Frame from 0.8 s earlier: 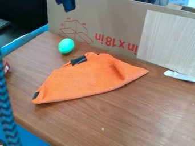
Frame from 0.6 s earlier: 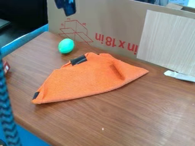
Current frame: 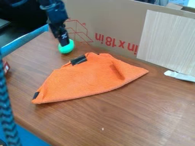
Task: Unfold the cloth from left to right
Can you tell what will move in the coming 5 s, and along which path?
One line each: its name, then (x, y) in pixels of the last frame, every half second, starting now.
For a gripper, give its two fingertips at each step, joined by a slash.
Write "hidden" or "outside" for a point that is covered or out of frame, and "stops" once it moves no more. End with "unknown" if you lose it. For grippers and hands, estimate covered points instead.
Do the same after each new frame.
orange cloth: (88, 78) (88, 78) (88, 78) (88, 78) (88, 78) (88, 78) (87, 77) (86, 80) (83, 85) (81, 90) (82, 90)
black robot gripper: (65, 45)/(57, 37) (65, 56)/(58, 47) (71, 59)/(65, 51) (78, 63)/(73, 55) (82, 65)/(77, 59) (81, 64)/(78, 61) (81, 60)/(79, 58) (80, 69)/(77, 67) (77, 87)/(75, 85) (74, 100)/(72, 97) (78, 98)/(75, 96)

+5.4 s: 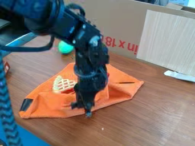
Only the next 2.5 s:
orange cloth: (82, 91) (81, 97) (83, 100) (87, 105) (89, 108) (91, 101)
black robot gripper: (84, 108)/(81, 105) (85, 128)/(81, 125) (92, 135)/(89, 132) (100, 140)/(96, 137) outside (103, 123)/(99, 120)

